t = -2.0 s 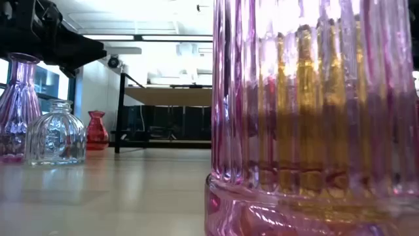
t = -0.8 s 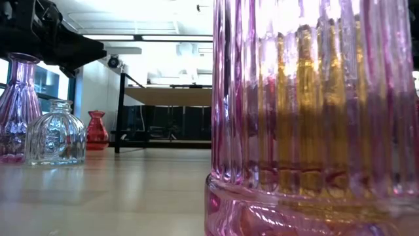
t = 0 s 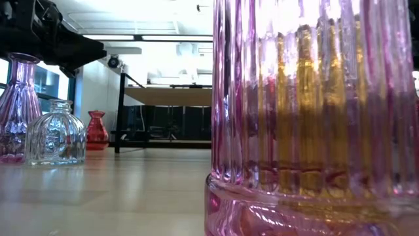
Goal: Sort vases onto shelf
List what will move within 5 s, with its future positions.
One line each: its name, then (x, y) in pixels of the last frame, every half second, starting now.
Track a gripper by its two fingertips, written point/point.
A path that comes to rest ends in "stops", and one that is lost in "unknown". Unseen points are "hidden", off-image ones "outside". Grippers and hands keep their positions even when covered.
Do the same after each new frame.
robot's left gripper: (107, 53)/(104, 47) (107, 53)/(104, 47) (107, 53)/(104, 47) (107, 53)/(104, 47) (107, 53)/(104, 47) (107, 53)/(104, 47) (107, 53)/(104, 47) (107, 53)/(104, 47) (107, 52)/(104, 49) (107, 52)/(104, 49) (107, 42)/(104, 36)
robot's right gripper: (318, 61)/(318, 61) (318, 61)/(318, 61) (318, 61)/(318, 61) (318, 61)/(318, 61) (317, 61)/(317, 61) (316, 24)/(316, 24) outside outside outside (294, 13)/(285, 34) (259, 9)/(256, 24)

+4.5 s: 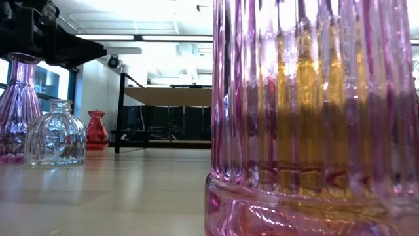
robot's left gripper: (107, 52)/(104, 49) (107, 42)/(104, 36) (100, 7)/outside outside outside outside outside outside outside stops
robot's right gripper: (294, 13)/(285, 34) (259, 9)/(256, 24) (271, 36)/(271, 50) (275, 47)/(278, 61) (277, 51)/(283, 65) (285, 77)/(291, 88) (279, 95)/(286, 104) (282, 105)/(288, 110) (284, 107)/(285, 108) (296, 99)/(296, 99) (271, 47)/(271, 47)

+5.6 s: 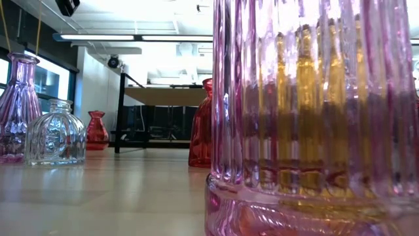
robot's right gripper: (252, 16)/(252, 16) (257, 34)/(258, 34) (266, 46)/(266, 46) (269, 57)/(269, 57) (265, 66)/(265, 66) (262, 71)/(262, 71) (262, 71)/(263, 71) (261, 71)/(262, 71) (261, 71)/(262, 71) (259, 71)/(261, 70) (262, 68)/(264, 68)

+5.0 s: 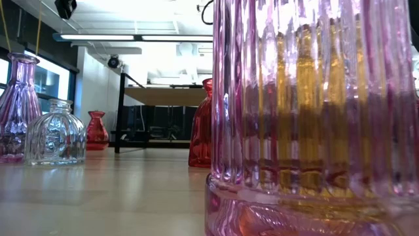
robot's left gripper: outside outside outside outside outside outside outside outside outside (120, 0)/outside outside
robot's right gripper: (262, 68)/(264, 68) (261, 69)/(262, 69) (262, 70)/(263, 69) (258, 61)/(259, 61) (256, 45)/(258, 46) (246, 33)/(249, 37) (239, 12)/(243, 18) outside/(234, 3) outside outside outside

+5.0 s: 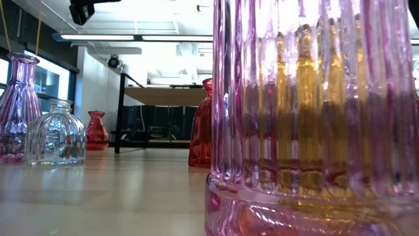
red glass bottle vase: (213, 124) (213, 124) (213, 124) (213, 124) (213, 124) (213, 124) (215, 124) (219, 124) (224, 124) (228, 124) hidden
robot's right gripper: outside outside/(228, 12) (223, 30)/(232, 43) (223, 47)/(232, 57) (230, 74)/(238, 80) (225, 78)/(234, 85) (220, 77)/(229, 84) (224, 97)/(233, 102) (232, 98)/(233, 99) (237, 92)/(237, 92) (242, 51)/(242, 51)

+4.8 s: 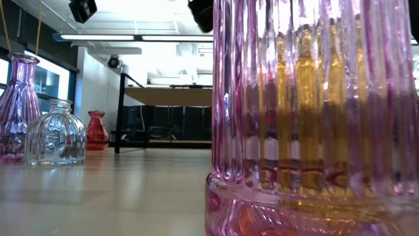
robot's left gripper: outside outside (125, 2)/outside (127, 6)/outside (131, 12)/(132, 1) (132, 15)/(134, 5) (134, 18)/(136, 9) stops
robot's right gripper: (244, 66)/(244, 66) (238, 43)/(238, 43) (234, 34)/(234, 34) (239, 23)/(239, 23) (239, 33)/(239, 33) (241, 50)/(241, 50) (243, 55)/(243, 55) (242, 63)/(242, 63) (241, 63)/(241, 63) (240, 63)/(240, 64) (236, 64)/(236, 64)

